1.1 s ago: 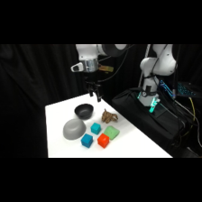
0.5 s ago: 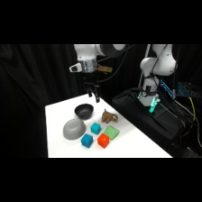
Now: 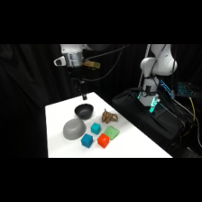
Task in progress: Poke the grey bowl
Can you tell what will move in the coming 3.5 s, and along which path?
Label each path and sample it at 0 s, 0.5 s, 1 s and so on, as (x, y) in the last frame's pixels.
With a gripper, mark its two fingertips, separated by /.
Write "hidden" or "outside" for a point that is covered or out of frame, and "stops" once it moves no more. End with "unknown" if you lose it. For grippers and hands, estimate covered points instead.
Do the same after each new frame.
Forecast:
black robot gripper: (80, 93)/(85, 99) (71, 94)/(73, 100) (67, 100)/(68, 105) (67, 111)/(68, 115) (69, 119)/(69, 120) (70, 122)/(71, 123) (70, 122)/(71, 123) (69, 117)/(70, 118)

